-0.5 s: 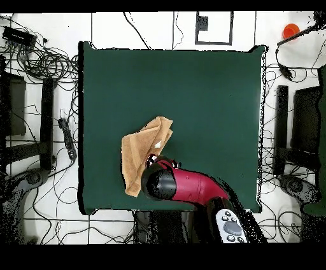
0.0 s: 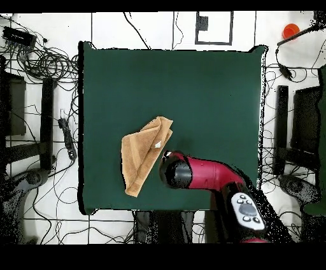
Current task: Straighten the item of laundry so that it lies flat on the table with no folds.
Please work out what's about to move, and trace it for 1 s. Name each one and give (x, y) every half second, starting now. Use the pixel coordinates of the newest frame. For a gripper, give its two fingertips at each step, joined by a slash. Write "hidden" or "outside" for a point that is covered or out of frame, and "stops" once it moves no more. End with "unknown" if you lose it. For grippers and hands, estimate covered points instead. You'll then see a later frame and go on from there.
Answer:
gripper: (172, 155)/(182, 157) (193, 146)/(202, 149) (201, 143)/(210, 147)

